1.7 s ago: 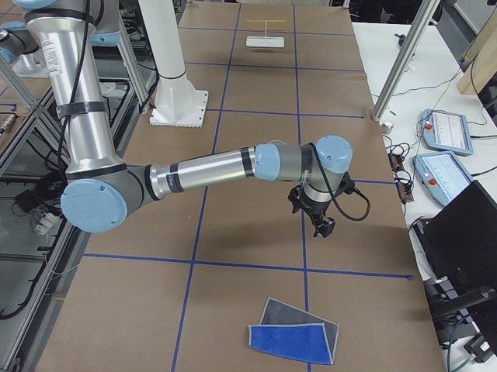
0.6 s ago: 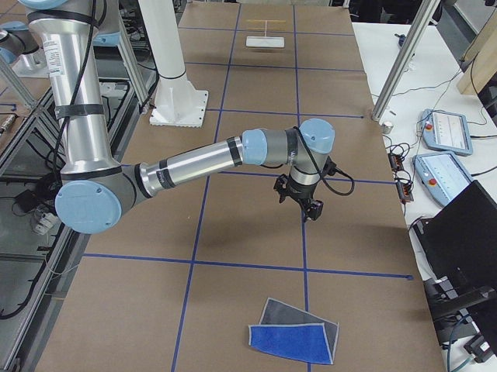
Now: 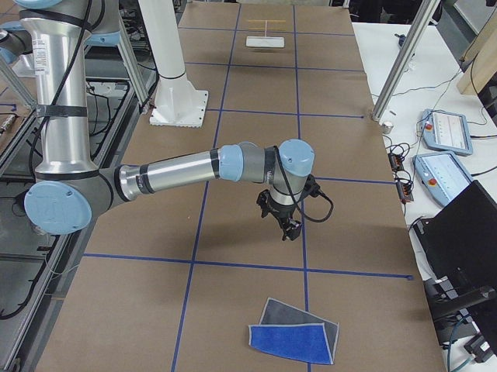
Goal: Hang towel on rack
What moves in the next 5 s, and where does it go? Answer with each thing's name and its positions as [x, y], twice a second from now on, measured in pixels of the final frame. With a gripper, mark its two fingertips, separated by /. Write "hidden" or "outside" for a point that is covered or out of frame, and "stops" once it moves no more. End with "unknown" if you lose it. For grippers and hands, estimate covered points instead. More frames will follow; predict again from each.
robot's right gripper: [266, 217]/[286, 237] [262, 262]/[272, 291] [259, 299]/[264, 330] [260, 309]/[256, 340] [267, 311]/[259, 341] [264, 318]/[255, 347] [260, 327]/[250, 356] [258, 328]/[247, 357] stops

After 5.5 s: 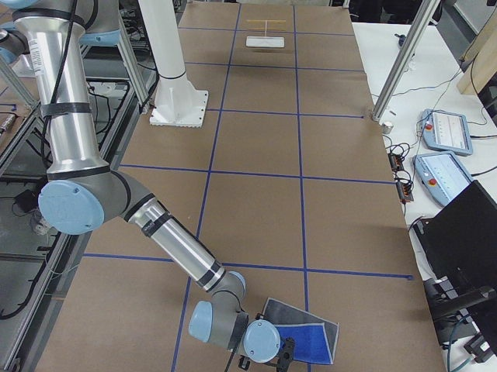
blue and grey towel: [295, 332] [303, 331] [312, 330] [314, 302] [309, 242] [305, 181] [298, 130] [292, 98] [287, 80] [283, 62] [283, 61]
robot's left gripper: outside outside outside outside outside [293, 2]/[301, 4] [293, 13]/[305, 14] [287, 24]/[302, 22] [279, 32]/[294, 31] [273, 37]/[289, 36] [274, 36]/[290, 35]
robot's right gripper: [254, 331]/[246, 353] [255, 342]/[255, 343] [276, 329]/[276, 330] [300, 288]/[300, 289] [308, 206]/[308, 206] [307, 134]/[307, 134] [302, 89]/[301, 89] [294, 61]/[294, 61] [287, 39]/[287, 39] [285, 29]/[284, 30] [281, 30]/[281, 30]

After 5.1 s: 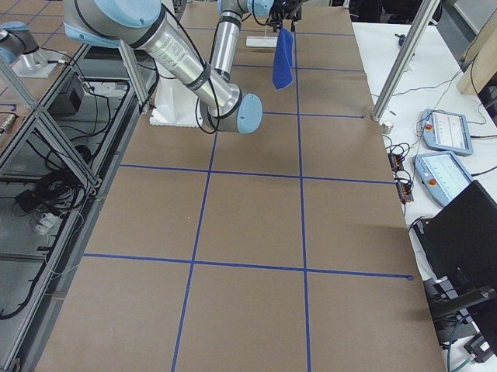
blue and grey towel: [283, 60] [277, 60] [273, 59] [274, 57] [276, 56] [277, 54] [281, 51] [277, 41] [273, 32] [270, 22] [269, 20]
robot's left gripper: [275, 36]/[291, 35] [277, 33]/[293, 32] [276, 34]/[292, 33] [273, 37]/[289, 36] [274, 40]/[286, 39] [280, 40]/[281, 40] [284, 37]/[284, 37] [286, 28]/[286, 28] [275, 22]/[275, 22] [273, 15]/[273, 15] [273, 12]/[273, 12]
robot's right gripper: [280, 30]/[279, 30] [273, 30]/[273, 30] [272, 27]/[272, 27] [274, 24]/[273, 25] [274, 23]/[274, 24] [275, 23]/[275, 23] [280, 22]/[277, 26] [284, 33]/[273, 50] [294, 56]/[284, 75] [297, 79]/[289, 98] [297, 83]/[290, 102]

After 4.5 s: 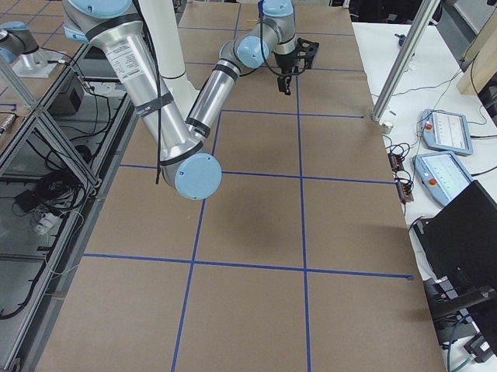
robot's left gripper: [273, 15]/[273, 15] [273, 12]/[273, 12] [269, 14]/[269, 14] [268, 15]/[268, 15] [267, 14]/[269, 14] [273, 3]/[274, 5] outside/[278, 4] outside/[280, 5] outside outside outside/[270, 0]
robot's right gripper: [297, 80]/[289, 98] [298, 83]/[290, 102] [300, 85]/[292, 103] [301, 89]/[294, 107] [299, 99]/[293, 117] [297, 124]/[293, 142] [294, 166]/[296, 186] [283, 211]/[288, 235] [278, 219]/[282, 245] stops

